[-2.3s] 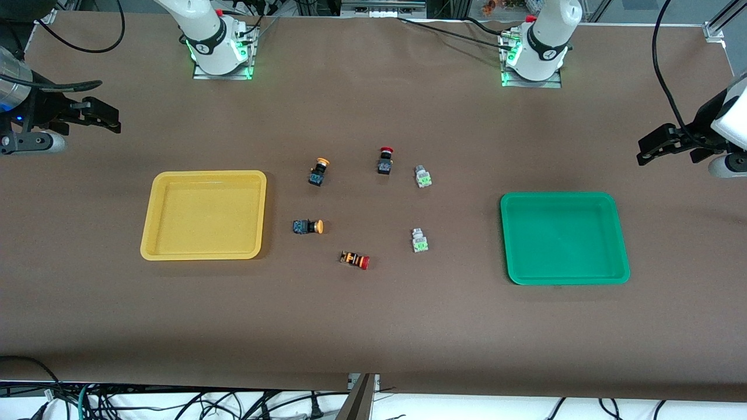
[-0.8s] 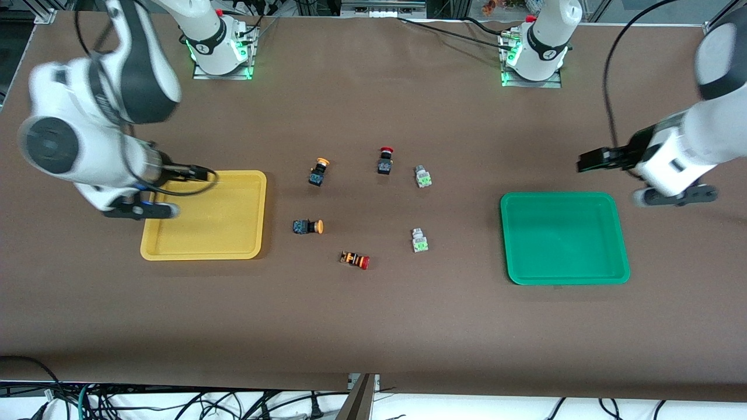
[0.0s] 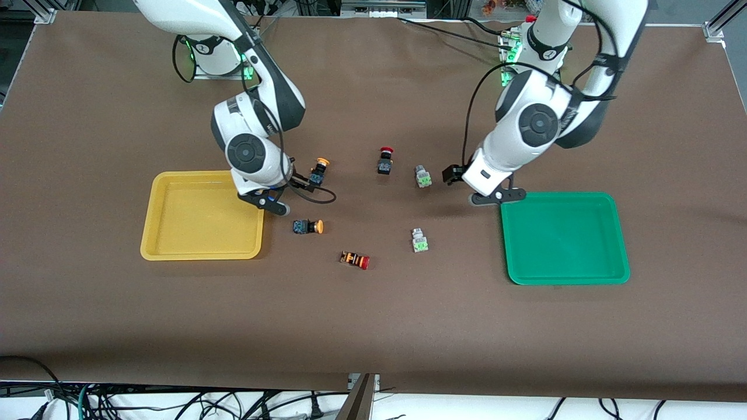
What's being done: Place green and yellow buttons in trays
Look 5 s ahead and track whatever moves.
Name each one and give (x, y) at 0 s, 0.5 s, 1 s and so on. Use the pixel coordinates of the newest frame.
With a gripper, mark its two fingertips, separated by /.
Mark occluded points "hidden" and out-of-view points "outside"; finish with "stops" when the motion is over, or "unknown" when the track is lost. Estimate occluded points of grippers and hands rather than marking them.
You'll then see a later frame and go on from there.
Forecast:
yellow button with black body: (319, 171) (319, 171) (319, 171) (289, 174) (211, 189) (181, 198) hidden hidden hidden (182, 201) (182, 201)
green and white button: (423, 176) (423, 176) (423, 176) (423, 176) (432, 181) (492, 198) (541, 218) (546, 227) (544, 229) stops
robot's left gripper: (449, 182)/(481, 179) (420, 185)/(448, 180) (416, 182)/(443, 175) (416, 180)/(433, 175) (421, 183)/(433, 179) (481, 201)/(494, 196) (556, 225)/(569, 222) (537, 233)/(551, 231) (532, 240)/(564, 236) (465, 233)/(498, 227) (423, 238)/(454, 231)
robot's right gripper: (278, 174)/(307, 186) (299, 169)/(325, 181) (307, 175)/(319, 180) (287, 179)/(299, 183) (187, 199)/(201, 200) (173, 203)/(186, 205) (171, 214)/(197, 217) (236, 212)/(261, 229) (271, 212)/(288, 237) (289, 218)/(302, 245) (292, 218)/(303, 244)

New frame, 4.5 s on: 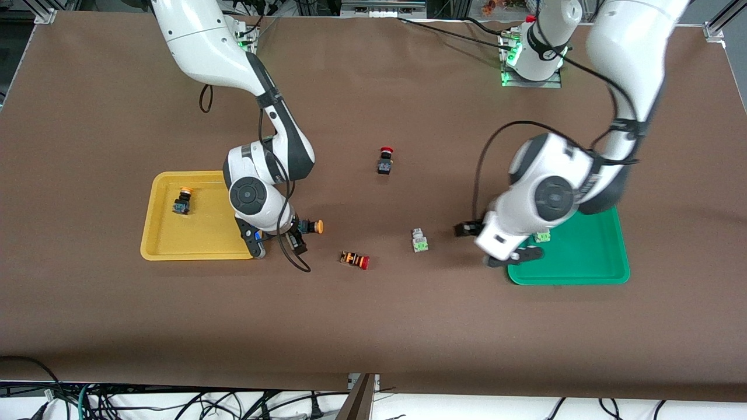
yellow button with black body: (308, 226) (308, 226) (308, 226) (284, 220) (259, 214) (245, 211) (232, 209) stops
green and white button: (419, 240) hidden hidden hidden (419, 243) (489, 245) (559, 247) (571, 240) stops
robot's left gripper: (461, 232)/(494, 226) (422, 239)/(453, 233) (409, 239)/(439, 234) (404, 243)/(428, 238) (415, 247)/(428, 244) (475, 250)/(489, 246) (556, 249)/(570, 246) (563, 242)/(580, 239) (584, 246)/(617, 241) (641, 202)/(683, 193) (634, 168)/(680, 163)
robot's right gripper: (290, 218)/(302, 245) (292, 218)/(304, 244) (298, 221)/(306, 238) (301, 225)/(309, 237) (249, 219)/(263, 223) (225, 215)/(239, 215) (216, 217)/(239, 215) (204, 219)/(236, 217) (157, 198)/(193, 194) (107, 144)/(151, 138) (80, 130)/(129, 125)

